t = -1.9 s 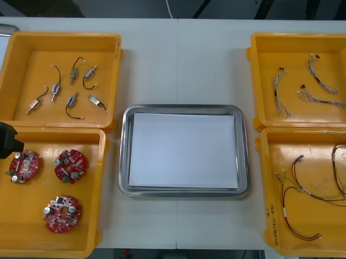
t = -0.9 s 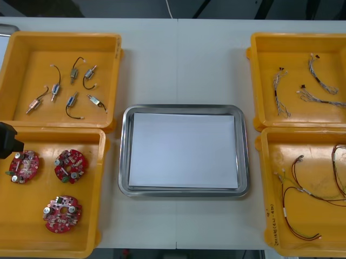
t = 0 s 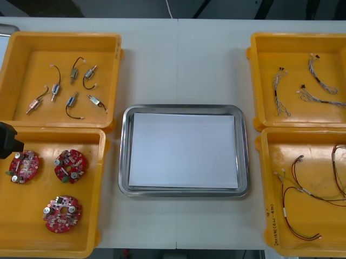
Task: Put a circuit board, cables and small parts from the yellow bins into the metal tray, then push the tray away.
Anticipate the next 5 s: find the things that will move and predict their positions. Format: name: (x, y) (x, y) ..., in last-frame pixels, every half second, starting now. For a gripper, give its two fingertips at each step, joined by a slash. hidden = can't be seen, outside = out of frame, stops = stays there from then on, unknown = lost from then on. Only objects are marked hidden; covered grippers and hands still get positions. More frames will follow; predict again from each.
left gripper: (24, 144)/(23, 151) (24, 144)/(23, 151) (24, 144)/(23, 151) (24, 144)/(23, 151) (24, 144)/(23, 151) (23, 146)/(22, 152) (18, 149)/(17, 156) (13, 163)/(11, 170) (15, 165)/(14, 172) (15, 162)/(14, 168) (21, 167)/(19, 174)
right gripper: outside outside outside outside outside outside outside outside (341, 156)/(340, 162) (332, 161)/(332, 167) (326, 159)/(326, 165)

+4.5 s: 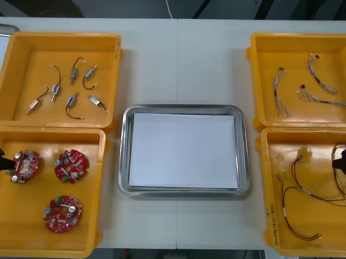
round red circuit board: (24, 167) (24, 167) (24, 167) (24, 167) (24, 167) (29, 165) (28, 165) (23, 167) (25, 166) (58, 158) (90, 149)
red, black and yellow cable: (339, 169) (339, 169) (339, 169) (339, 169) (339, 169) (337, 169) hidden hidden hidden hidden (344, 146)
left gripper: (15, 162)/(14, 168) (21, 167)/(19, 174) (27, 170)/(26, 176) (26, 173)/(25, 179) (31, 174)/(30, 180) (29, 175)/(28, 180) (23, 176)/(23, 182) (16, 177)/(15, 184) (16, 176)/(15, 183) (47, 166)/(45, 172) (78, 156)/(76, 161)
right gripper: (332, 161)/(332, 167) (326, 159)/(326, 165) (323, 158)/(323, 164) (322, 160)/(322, 166) (319, 159)/(319, 165) (324, 159)/(323, 165) outside outside outside outside outside

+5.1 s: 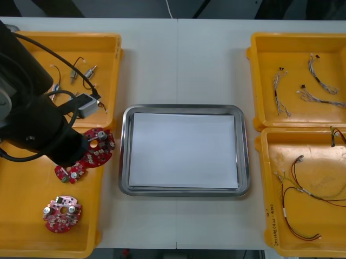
round red circuit board: (96, 148) (117, 154) (138, 160) (155, 165) (157, 168) stops
red, black and yellow cable: (344, 146) (338, 152) (333, 159) (328, 164) (329, 164) (329, 164) (328, 164) (315, 164) (281, 164) (249, 165) hidden
left gripper: (84, 154)/(82, 159) (105, 160)/(103, 165) (127, 167)/(125, 171) (144, 172)/(142, 176) (145, 175)/(143, 179) (143, 170)/(145, 178) (138, 155)/(141, 164) (119, 134)/(121, 142) (107, 115)/(105, 121) (88, 102)/(84, 106) (62, 95)/(57, 99)
right gripper: outside outside outside (327, 163)/(330, 170) (327, 163)/(330, 170) (327, 163)/(330, 170) (325, 163)/(329, 170) (312, 163)/(317, 170) (278, 162)/(282, 168) (243, 164)/(245, 170) (226, 166)/(228, 172)

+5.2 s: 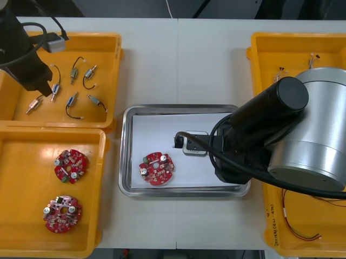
small solenoid with black lead: (37, 101) (37, 101) (37, 101) (37, 101) (37, 101) (37, 101) (37, 101) (37, 101) (38, 104) (41, 97) (50, 93)
left gripper: (51, 92)/(47, 96) (40, 95)/(35, 98) (40, 95)/(35, 99) (40, 96)/(35, 100) (42, 100)/(38, 104) (45, 104)/(40, 108) (47, 107)/(42, 111) (48, 107)/(44, 111) (42, 106)/(37, 104) (45, 100)/(40, 98) (54, 95)/(49, 92)
right gripper: (219, 167)/(221, 173) (210, 170)/(212, 175) (209, 170)/(211, 176) (211, 167)/(213, 173) (224, 150)/(227, 159) (236, 133)/(242, 145) (252, 117)/(261, 131) (281, 102)/(296, 115) (309, 97)/(325, 107) (318, 98)/(335, 106) (324, 94)/(343, 99)

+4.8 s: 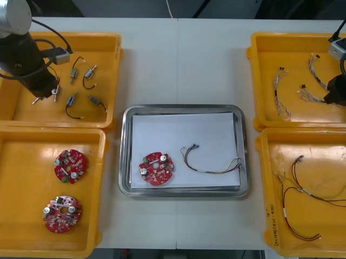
small solenoid with black lead: (43, 93) (61, 91) (83, 93) (115, 108) (138, 123) (149, 133) stops
left gripper: (47, 97)/(41, 94) (65, 93)/(60, 90) (87, 93)/(82, 90) (119, 110)/(113, 107) (141, 128)/(135, 125) (151, 138)/(145, 134) (153, 140)/(144, 135) (154, 136)/(136, 129) (140, 114)/(118, 106) (121, 98)/(96, 91) (93, 83)/(69, 82)
right gripper: (324, 99)/(342, 105) (324, 86)/(344, 91) (324, 75)/(345, 79) (326, 69)/(344, 81) (325, 72)/(337, 89) (321, 80)/(327, 98) (318, 87)/(323, 104) (315, 88)/(319, 105) (315, 93)/(319, 110) (317, 99)/(318, 106) (318, 97)/(319, 102)

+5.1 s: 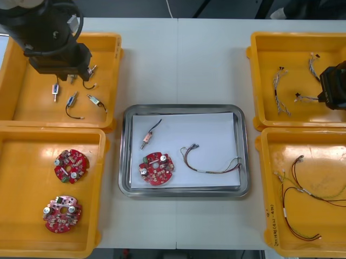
grey and white wire bundle: (320, 99) (321, 88) (307, 70) (276, 80) (245, 90) (214, 100) (208, 114) (206, 125) stops
left gripper: (86, 80)/(63, 80) (74, 78)/(51, 76) (72, 77)/(51, 77) (70, 82)/(50, 81) (67, 87)/(49, 86) (65, 92)/(49, 91) (65, 92)/(51, 91) (62, 91)/(55, 91) (59, 94)/(53, 92) (55, 94)/(49, 93) (51, 92)/(45, 90)
right gripper: (318, 96)/(319, 101) (321, 85)/(323, 90) (303, 65)/(307, 70) (273, 77)/(277, 82) (244, 89)/(247, 94) (214, 101)/(217, 106) (210, 114)/(211, 119) (208, 124)/(209, 129) (208, 126)/(209, 133) (209, 124)/(210, 136) (210, 122)/(211, 138)

